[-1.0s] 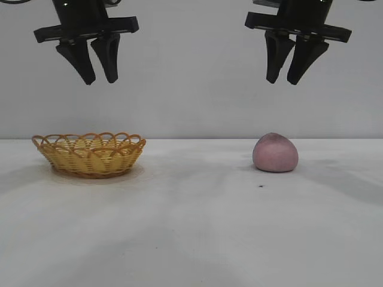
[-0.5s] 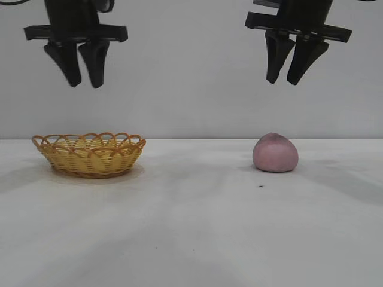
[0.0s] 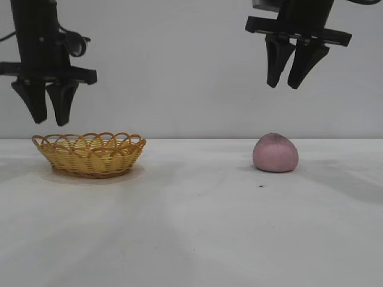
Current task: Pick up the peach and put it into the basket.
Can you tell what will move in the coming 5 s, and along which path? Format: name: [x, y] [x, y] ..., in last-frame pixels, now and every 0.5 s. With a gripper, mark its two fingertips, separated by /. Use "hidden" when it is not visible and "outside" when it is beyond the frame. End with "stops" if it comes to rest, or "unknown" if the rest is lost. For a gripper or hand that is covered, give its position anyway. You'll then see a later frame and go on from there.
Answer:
yellow woven basket: [89, 155] [106, 151] [181, 161] [184, 173] stops
pink peach: [275, 153] [275, 153] [275, 153] [275, 153] [275, 153] [275, 153] [275, 153] [275, 153] [275, 153] [226, 141] [177, 129]
robot's left gripper: [48, 126]/[64, 128] [68, 154]/[71, 154] [136, 151]/[136, 151] [121, 180]/[139, 171] [67, 137]/[99, 122] outside outside stops
robot's right gripper: [272, 91]/[285, 93] [273, 105]/[286, 107] [277, 106]/[290, 107] [276, 106]/[289, 107] [276, 106]/[288, 107] [269, 105]/[282, 106] [268, 120]/[281, 122] [267, 127]/[280, 129] [269, 133]/[282, 134] [267, 143]/[267, 143] [179, 112]/[179, 112]

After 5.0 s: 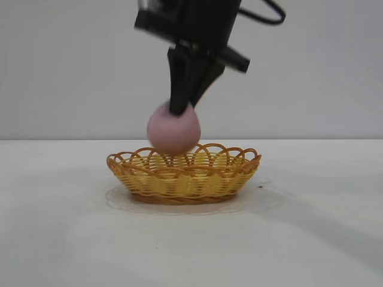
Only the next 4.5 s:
pink peach: [174, 128] [183, 163] stops
robot's right gripper: [177, 121]/[177, 121] [180, 160]/[194, 161] [259, 104]/[280, 103] [363, 108]/outside outside outside stops

